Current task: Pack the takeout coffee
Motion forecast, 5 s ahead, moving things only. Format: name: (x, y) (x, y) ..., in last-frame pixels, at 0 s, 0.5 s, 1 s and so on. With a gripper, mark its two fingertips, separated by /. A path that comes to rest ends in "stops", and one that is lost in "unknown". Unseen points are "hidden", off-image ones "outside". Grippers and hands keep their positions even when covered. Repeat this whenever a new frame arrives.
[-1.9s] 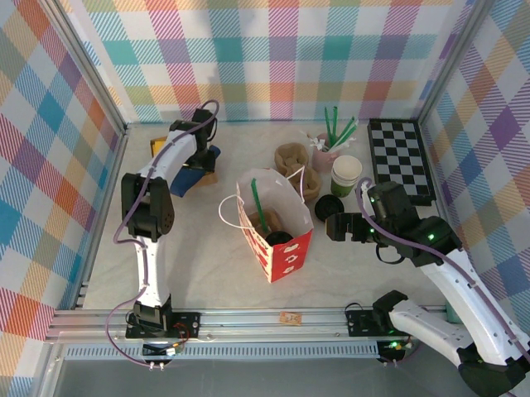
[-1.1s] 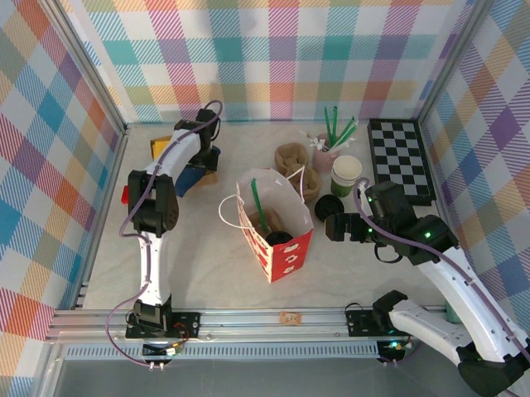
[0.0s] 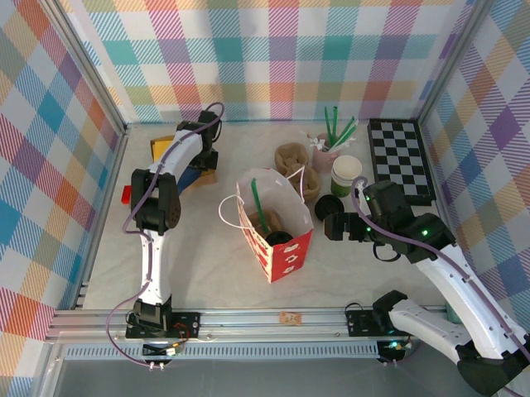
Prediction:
dark blue napkin: (192, 170) (190, 163) (190, 145) (192, 124) (207, 107) (234, 111) (257, 138) (265, 168) (266, 180) (264, 189) (262, 193)
robot's left gripper: (201, 169)/(201, 169) (198, 159)/(198, 159) (195, 139)/(196, 139) (193, 117)/(194, 117) (201, 98)/(202, 98) (230, 100)/(231, 100) (249, 133)/(250, 133) (259, 165)/(259, 165) (262, 176)/(262, 176) (262, 188)/(262, 188) (262, 190)/(263, 190)

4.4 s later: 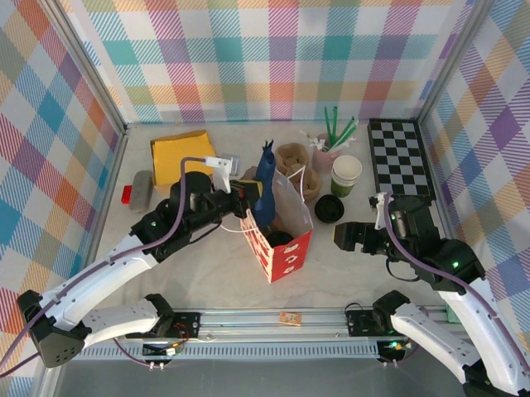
dark blue napkin: (264, 189) (263, 192) (261, 196) (259, 200) (256, 204) (259, 209) (261, 211) stops
robot's left gripper: (261, 184)/(261, 184) (263, 191)/(263, 191) (261, 197)/(261, 197) (257, 197)/(257, 197) (252, 202)/(253, 202) (252, 200)/(258, 201) (251, 196)/(261, 196) (251, 189)/(264, 190) (246, 177)/(261, 178) (224, 171)/(241, 174) (209, 178)/(233, 181)
robot's right gripper: (336, 230)/(364, 231) (336, 231)/(364, 232) (336, 232)/(364, 232) (336, 234)/(364, 234) (336, 234)/(364, 234) (336, 233)/(364, 234) (336, 233)/(364, 233) (335, 232)/(363, 232) (333, 230)/(362, 228) (332, 224)/(361, 219) (330, 220)/(359, 215)

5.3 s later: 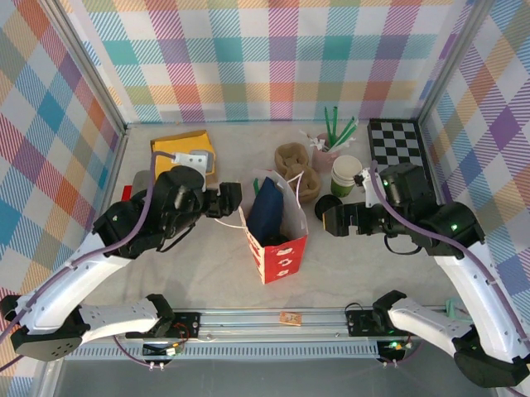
dark blue napkin: (265, 212) (265, 212) (265, 212) (265, 212) (267, 212) (268, 208) (269, 201) (270, 195) (272, 193) stops
red paper bag: (273, 225) (273, 225) (273, 225) (273, 225) (274, 225) (277, 225) (275, 218) (273, 209) (274, 205) stops
green wrapped straw: (261, 205) (261, 205) (261, 205) (261, 205) (262, 204) (260, 205) (263, 197) (265, 189) (269, 186) stops
robot's left gripper: (207, 184)/(236, 186) (213, 191)/(246, 195) (205, 195)/(238, 196) (218, 201)/(250, 203) (230, 202)/(247, 204) (238, 197)/(245, 197) (242, 189)/(245, 189) (234, 178)/(236, 178) (234, 176)/(240, 176) (224, 173)/(250, 173) (204, 164)/(237, 164)
robot's right gripper: (327, 218)/(356, 214) (322, 217)/(351, 212) (311, 225)/(341, 213) (306, 225)/(338, 211) (296, 220)/(326, 208) (296, 216)/(311, 210) (299, 207)/(302, 206) (297, 195)/(298, 195) (296, 196)/(298, 195) (286, 202)/(313, 192) (285, 198)/(317, 185)

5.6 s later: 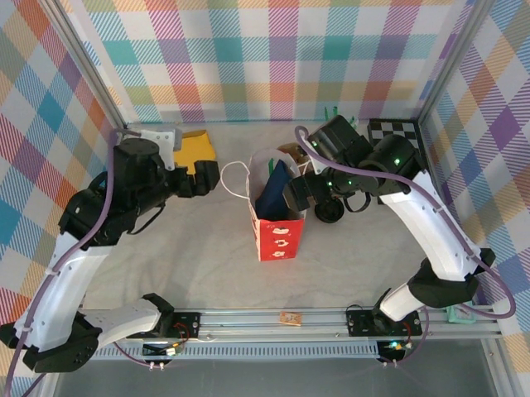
robot's left gripper: (178, 165)/(213, 165) (160, 175)/(197, 175) (144, 188)/(181, 186) (133, 199)/(172, 195) (128, 210)/(167, 204) (127, 215)/(165, 208) (131, 215)/(167, 208) (135, 215)/(172, 208) (141, 217)/(176, 211) (140, 220)/(175, 213) (137, 223)/(172, 215)
robot's right gripper: (293, 196)/(326, 181) (309, 194)/(344, 178) (329, 197)/(366, 182) (349, 198)/(388, 185) (361, 198)/(401, 191) (363, 198)/(402, 194) (359, 202)/(397, 196) (358, 207)/(394, 201) (355, 216)/(389, 210) (357, 213)/(393, 209) (356, 218)/(390, 215)

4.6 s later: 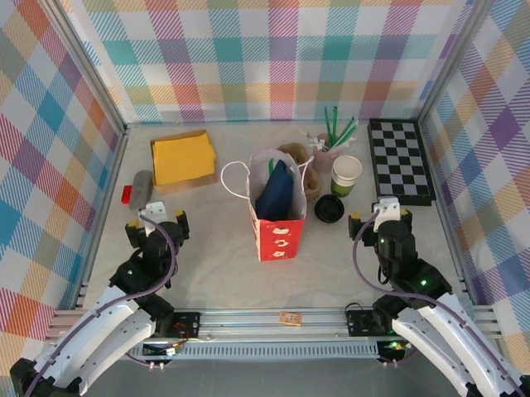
robot's left gripper: (139, 220)/(173, 212) (137, 224)/(171, 216) (138, 227)/(171, 220) (139, 231)/(172, 224) (143, 230)/(175, 223) (144, 227)/(177, 220) (144, 224)/(176, 216) (146, 220)/(178, 212) (147, 217)/(178, 209) (148, 212)/(179, 204) (149, 209)/(179, 201)
robot's right gripper: (357, 213)/(392, 210) (357, 219)/(390, 217) (358, 224)/(392, 222) (357, 228)/(390, 226) (356, 227)/(389, 226) (356, 222)/(388, 222) (357, 218)/(389, 218) (360, 213)/(392, 215) (356, 212)/(387, 212) (354, 206)/(385, 207) (353, 202)/(383, 202)

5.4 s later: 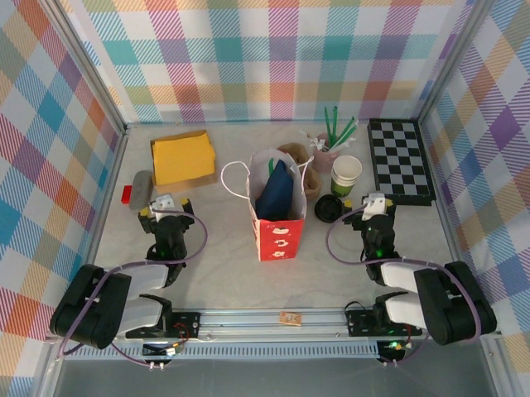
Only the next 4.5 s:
robot's left gripper: (148, 208)/(179, 200) (148, 206)/(178, 197) (154, 206)/(183, 198) (165, 203)/(194, 201) (168, 197)/(197, 196) (167, 195)/(195, 192) stops
robot's right gripper: (351, 201)/(382, 200) (351, 198)/(381, 198) (348, 196)/(378, 195) (345, 199)/(374, 196) (351, 185)/(380, 185) (354, 189)/(382, 190) (354, 189)/(382, 190) (348, 191)/(374, 190) stops

